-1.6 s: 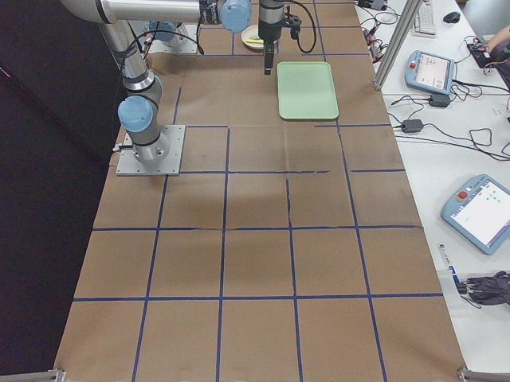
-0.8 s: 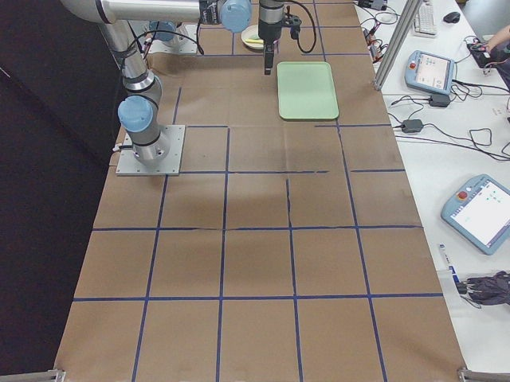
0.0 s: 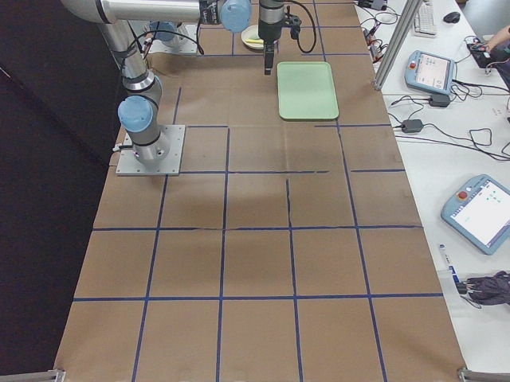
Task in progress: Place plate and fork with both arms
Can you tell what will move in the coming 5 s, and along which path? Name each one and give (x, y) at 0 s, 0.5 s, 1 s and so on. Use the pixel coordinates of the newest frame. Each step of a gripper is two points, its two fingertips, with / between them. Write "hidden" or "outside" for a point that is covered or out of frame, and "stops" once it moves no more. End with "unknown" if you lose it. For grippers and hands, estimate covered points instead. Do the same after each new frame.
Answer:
white round plate: (260, 37) (260, 37) (260, 37) (260, 37) (260, 37) (260, 37) (260, 37) (261, 38) (267, 39) (274, 40) (282, 42)
yellow plastic fork: (260, 41) (260, 41) (260, 41) (260, 41) (260, 41) (260, 41) (260, 41) (261, 41) (268, 42) (275, 43) (283, 46)
pale green spoon: (260, 37) (260, 37) (260, 37) (260, 37) (260, 37) (260, 37) (260, 37) (261, 37) (268, 38) (275, 39) (283, 42)
robot's left gripper: outside outside outside/(258, 7) (265, 13)/(264, 18) (265, 20)/(264, 23) (264, 23)/(264, 26) (263, 25)/(263, 27) (263, 27)/(263, 27) (264, 25)/(264, 26) (268, 24)/(268, 25) (282, 30)/(282, 30)

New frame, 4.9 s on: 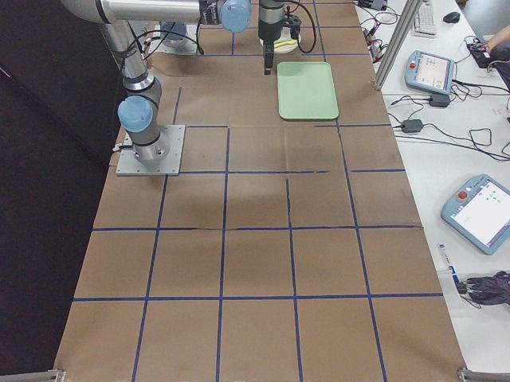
white round plate: (280, 41) (293, 57) (305, 72) (306, 78) (307, 82) stops
yellow plastic fork: (281, 45) (294, 61) (306, 77) (308, 83) (309, 87) stops
pale green spoon: (281, 41) (294, 57) (305, 73) (307, 78) (308, 82) stops
robot's left gripper: (281, 29)/(281, 29) (297, 43)/(297, 43) (307, 60)/(307, 60) (310, 67)/(310, 67) (309, 69)/(309, 69) (309, 70)/(309, 71) (310, 67)/(309, 69) (301, 38)/(301, 43) outside/(271, 1) outside outside
robot's right gripper: (267, 59)/(267, 74) (267, 59)/(267, 74) (267, 59)/(267, 74) (267, 59)/(267, 74) (267, 59)/(267, 74) (267, 59)/(267, 74) (267, 59)/(267, 74) (267, 59)/(267, 74) (267, 58)/(267, 74) (269, 58)/(269, 73) (278, 56)/(278, 71)

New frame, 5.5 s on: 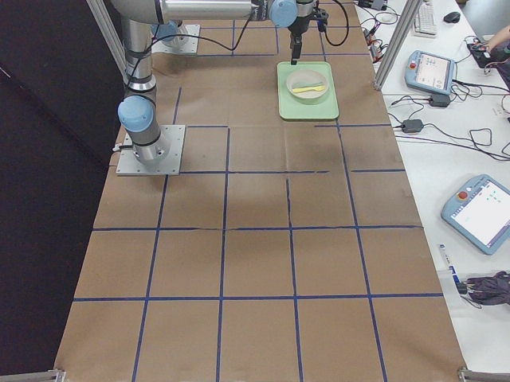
robot's right gripper: (293, 50)/(294, 64) (307, 52)/(309, 66) (311, 64)/(312, 77) (311, 75)/(313, 87) (309, 80)/(310, 89) (307, 84)/(307, 90) stops

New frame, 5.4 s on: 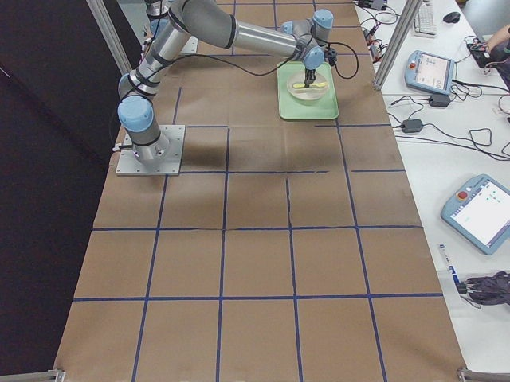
yellow plastic fork: (310, 85) (311, 86) (312, 88) (312, 92) (311, 99) (310, 106) stops
robot's right gripper: (306, 84)/(306, 86) (307, 74)/(307, 77) (309, 82)/(309, 84) (306, 95)/(306, 98) (306, 105)/(306, 108) (305, 107)/(305, 110) (309, 99)/(310, 110) (305, 84)/(307, 98) (284, 72)/(285, 87) (270, 63)/(270, 78) (267, 60)/(267, 76)

